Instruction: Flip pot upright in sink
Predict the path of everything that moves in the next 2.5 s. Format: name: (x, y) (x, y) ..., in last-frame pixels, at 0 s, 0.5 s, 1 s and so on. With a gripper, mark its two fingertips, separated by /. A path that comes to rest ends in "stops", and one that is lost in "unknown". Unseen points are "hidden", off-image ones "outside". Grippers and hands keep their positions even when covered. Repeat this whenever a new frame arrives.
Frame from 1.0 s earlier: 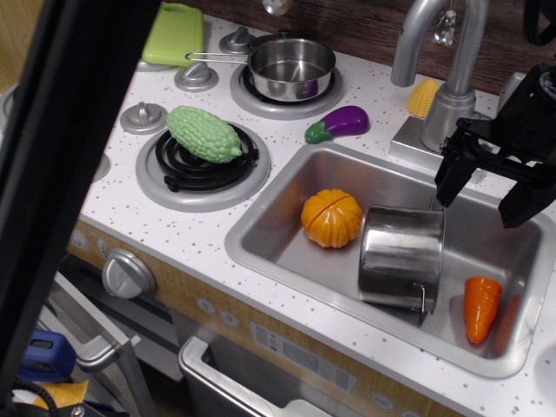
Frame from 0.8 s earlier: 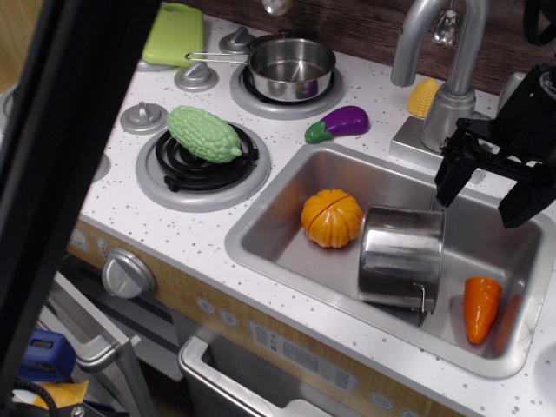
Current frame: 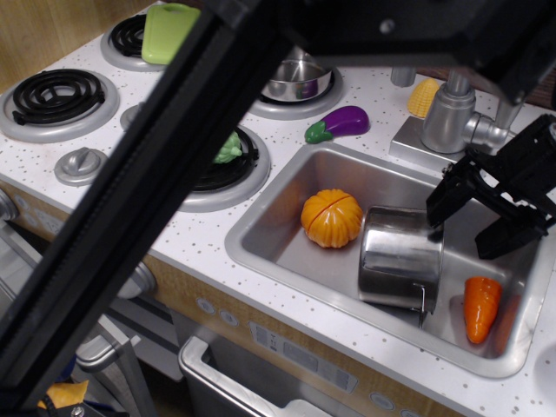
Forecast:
steel pot: (402, 258) (402, 258) (394, 263) (399, 258) (443, 268) (434, 282)
black gripper: (433, 222)/(484, 255) (408, 236)/(453, 272) (382, 246)/(420, 276) (367, 242)/(389, 257) (394, 261)/(408, 266) (378, 264)/(415, 277)

